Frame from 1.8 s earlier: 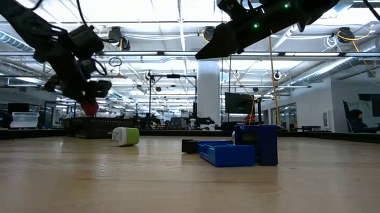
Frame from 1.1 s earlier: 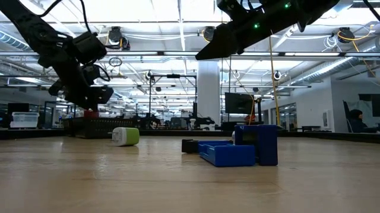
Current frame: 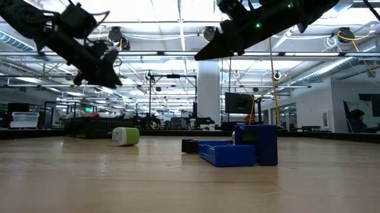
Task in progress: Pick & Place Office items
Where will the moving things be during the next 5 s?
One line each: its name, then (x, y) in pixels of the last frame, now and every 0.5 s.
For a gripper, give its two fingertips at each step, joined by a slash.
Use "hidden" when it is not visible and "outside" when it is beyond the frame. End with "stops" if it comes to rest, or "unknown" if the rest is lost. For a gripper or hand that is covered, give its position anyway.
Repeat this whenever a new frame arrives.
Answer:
white plug adapter: (245, 139) (245, 139) (245, 139) (245, 139) (245, 139) (244, 139) (243, 138) (243, 138) (242, 132) (236, 92) (226, 27)
robot's left gripper: (117, 87)/(123, 84) (132, 58)/(131, 43) (124, 29)/(116, 15) (124, 39)/(118, 23) (125, 34)/(118, 17) (125, 34)/(118, 17) (125, 34)/(118, 17) (125, 34)/(118, 17) (125, 34)/(118, 17) (125, 34)/(118, 17) (127, 36)/(125, 15)
robot's right gripper: (196, 58)/(203, 58) (198, 43)/(198, 52) (239, 50)/(227, 64) (257, 98)/(246, 105) (254, 124)/(242, 126) (252, 137)/(240, 134) (247, 131)/(237, 130) (245, 132)/(238, 131) (244, 133)/(238, 131) (237, 84)/(231, 87) outside/(224, 5)

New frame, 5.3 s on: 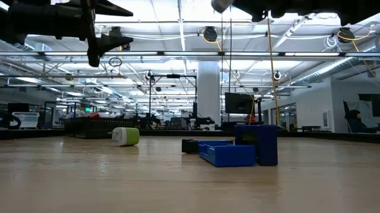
white plug adapter: (222, 2) (222, 5) (222, 8) (221, 12) (220, 13) (219, 16) (219, 15) (219, 16) (220, 19) (221, 21) (222, 12)
robot's left gripper: (134, 38)/(133, 14) (169, 47)/(172, 20) (215, 21)/outside (215, 34)/(219, 2) (215, 33)/(219, 1) (218, 20)/outside (217, 30)/outside (219, 26)/outside (218, 27)/(221, 7) (218, 25)/(221, 11) (219, 21)/(221, 9)
robot's right gripper: outside outside/(223, 0) (226, 1)/(223, 5) (225, 4)/(223, 7) (223, 8)/(221, 11) (222, 12)/(220, 14) (221, 10)/(220, 12) (221, 9)/(220, 11) (221, 10)/(220, 12) (221, 9)/(220, 11) outside

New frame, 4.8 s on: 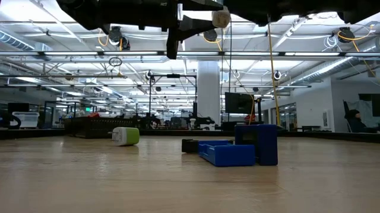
white plug adapter: (221, 18) (222, 2) hidden hidden hidden (129, 48) (121, 45) (118, 56) (89, 90) (72, 108) (71, 108)
robot's left gripper: (218, 21)/(221, 8) outside outside outside (171, 16)/(170, 14) (105, 69)/(111, 66) (104, 54)/(111, 53) (121, 60)/(125, 60) (84, 91)/(90, 89) (67, 109)/(75, 107) (68, 106)/(76, 104)
robot's right gripper: (223, 2)/(223, 8) outside outside outside outside outside outside outside stops

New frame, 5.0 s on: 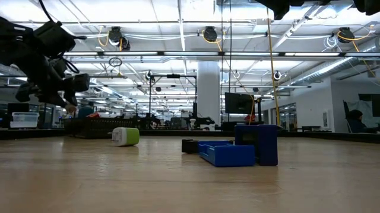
robot's left gripper: (68, 106)/(76, 104) (65, 106)/(78, 104) (77, 110)/(93, 104) (109, 95)/(115, 81) (112, 105)/(118, 89) (122, 67)/(114, 43) (129, 92)/(130, 76) (125, 123)/(136, 119) (120, 143)/(130, 143) (128, 142)/(137, 141) (125, 143)/(134, 142)

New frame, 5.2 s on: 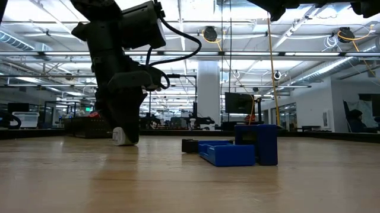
green and white charger: (126, 137) (126, 137) (126, 137) (126, 136) (125, 136) (125, 136) (124, 136) (124, 136) (124, 136) (127, 133) (141, 107)
robot's left gripper: (127, 142)/(135, 141) (128, 142)/(136, 141) (128, 142)/(136, 141) (128, 142)/(136, 141) (128, 142)/(133, 142) (128, 142)/(133, 142) (128, 142)/(133, 142) (128, 142)/(132, 142) (128, 142)/(132, 142) (128, 142)/(132, 142) (152, 110)/(155, 109)

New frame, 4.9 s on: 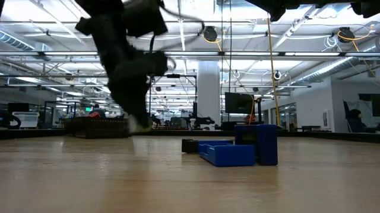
green and white charger: (140, 123) (142, 44) (125, 60) (117, 65) (103, 81) (97, 90) (98, 105) (99, 111) hidden hidden hidden
robot's left gripper: (144, 127)/(147, 126) (149, 48)/(152, 44) (131, 61)/(134, 56) (119, 66)/(125, 63) (104, 81)/(111, 79) (93, 87)/(101, 85) (97, 108)/(104, 107) (99, 109)/(107, 108) (108, 108)/(110, 107) (127, 95)/(128, 94) (117, 106)/(128, 105)
robot's right gripper: outside outside outside outside outside outside outside/(236, 1) outside/(236, 2) outside/(236, 3) outside/(236, 4) outside/(236, 1)

